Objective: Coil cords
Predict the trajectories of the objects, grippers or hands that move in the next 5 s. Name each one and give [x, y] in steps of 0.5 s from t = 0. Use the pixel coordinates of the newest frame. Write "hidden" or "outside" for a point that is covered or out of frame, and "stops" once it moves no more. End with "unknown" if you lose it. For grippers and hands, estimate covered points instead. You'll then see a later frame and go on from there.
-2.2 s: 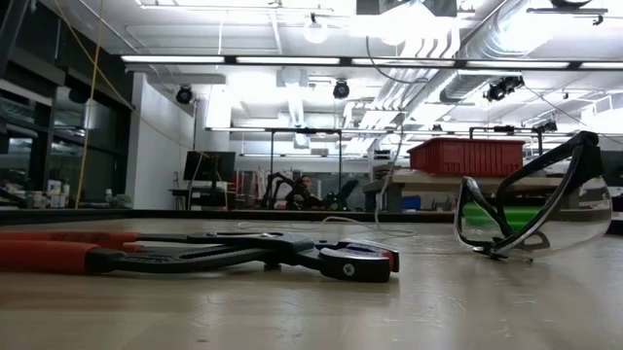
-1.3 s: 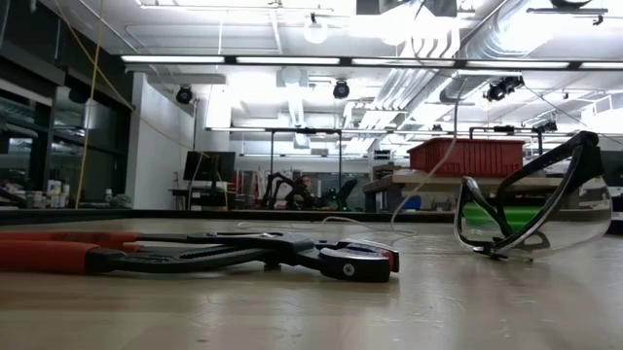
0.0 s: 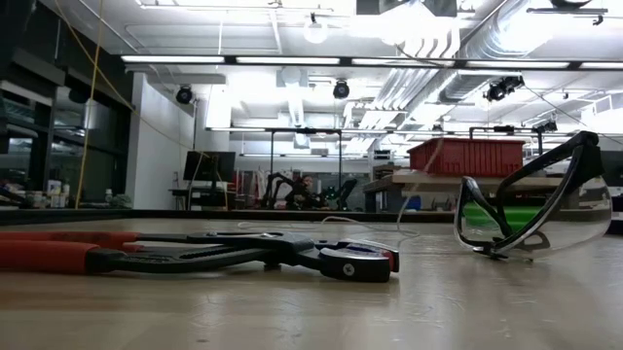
white cord: [426, 168] [420, 170] [386, 170] [389, 170] [396, 170] [402, 169] [420, 166] [416, 165] [408, 164] [399, 163] [377, 160]

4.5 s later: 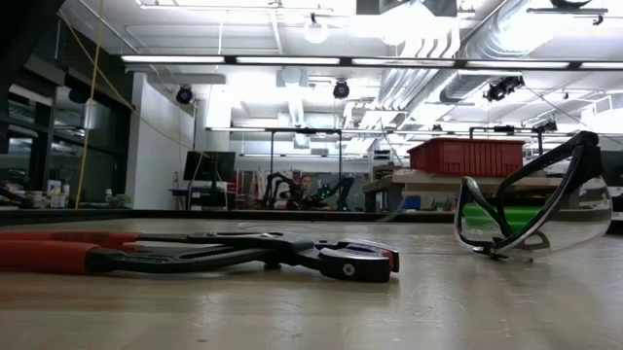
white cord: [399, 163] [377, 160] [354, 156] [327, 161] [311, 167] [332, 172] [372, 177] [409, 175] [313, 173] [306, 175] [306, 174]

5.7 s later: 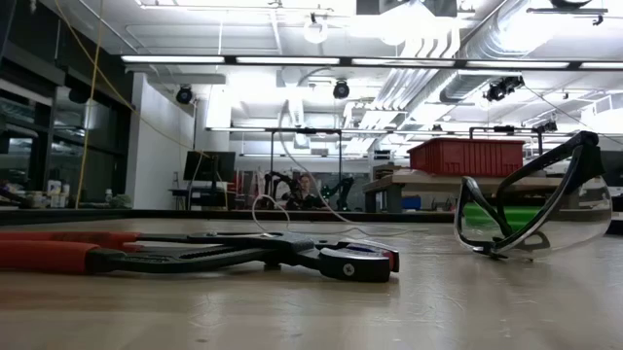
white cord: [308, 173] [308, 173] [317, 173] [330, 173] [341, 173] [350, 173] [349, 174] [331, 175] [324, 175] [338, 173] [346, 172]

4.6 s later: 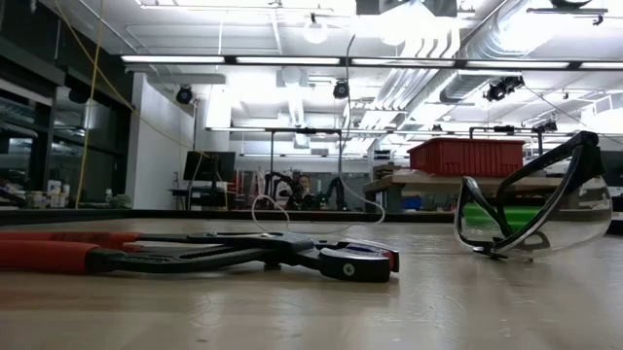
white cord: [341, 173] [347, 171] [349, 171] [350, 171] [351, 171] [355, 170] [360, 166] [358, 169] [292, 175] stops

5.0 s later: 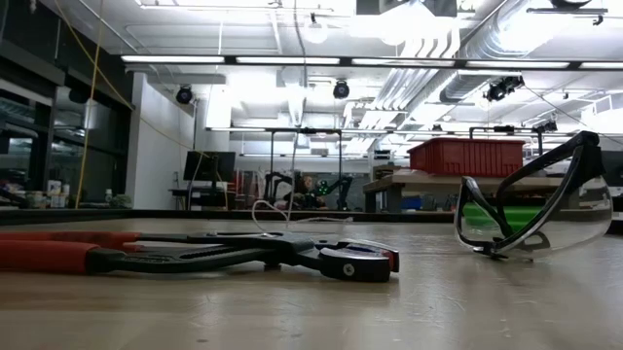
white cord: [293, 177] [293, 177] [294, 177] [297, 177] [305, 177] [317, 175] [327, 167] [320, 155] [296, 146] [283, 143] [308, 149]

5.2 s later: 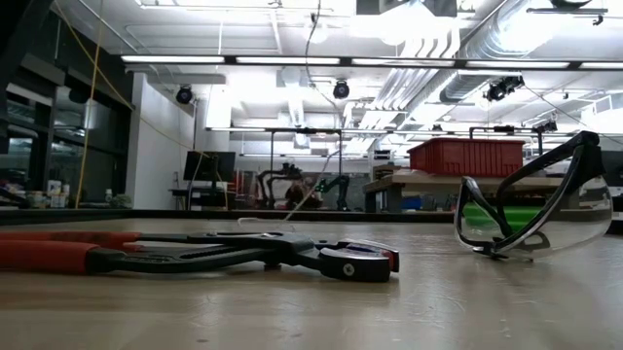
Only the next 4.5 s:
white cord: [332, 154] [334, 152] [343, 152] [353, 153] [359, 153] [357, 150] [361, 149] [357, 145] stops

